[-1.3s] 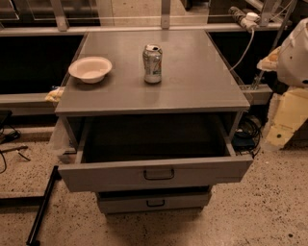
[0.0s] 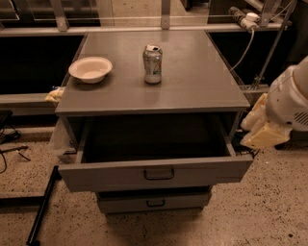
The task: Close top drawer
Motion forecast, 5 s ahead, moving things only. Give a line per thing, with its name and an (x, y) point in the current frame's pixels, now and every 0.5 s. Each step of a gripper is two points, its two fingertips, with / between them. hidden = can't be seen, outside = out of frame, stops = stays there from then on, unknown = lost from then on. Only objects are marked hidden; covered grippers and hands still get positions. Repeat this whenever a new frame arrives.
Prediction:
robot gripper with yellow fingers: (242, 126)/(242, 143) (229, 155)/(229, 165) (222, 171)/(224, 178) (221, 180)/(223, 188) (221, 189)/(223, 197) (218, 194)/(221, 203) (219, 187)/(222, 197) (217, 186)/(219, 195) (213, 182)/(215, 190) (212, 173)/(213, 182) (213, 164)/(214, 172)

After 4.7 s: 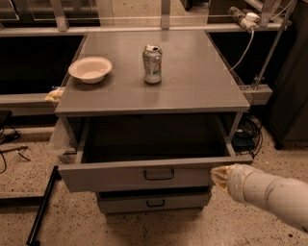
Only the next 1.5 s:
gray top drawer with black handle: (156, 152) (155, 148) (154, 138) (154, 131)
robot gripper with yellow fingers: (211, 171)/(213, 179) (212, 160)/(213, 168) (209, 147)/(209, 155) (206, 137)/(206, 145)

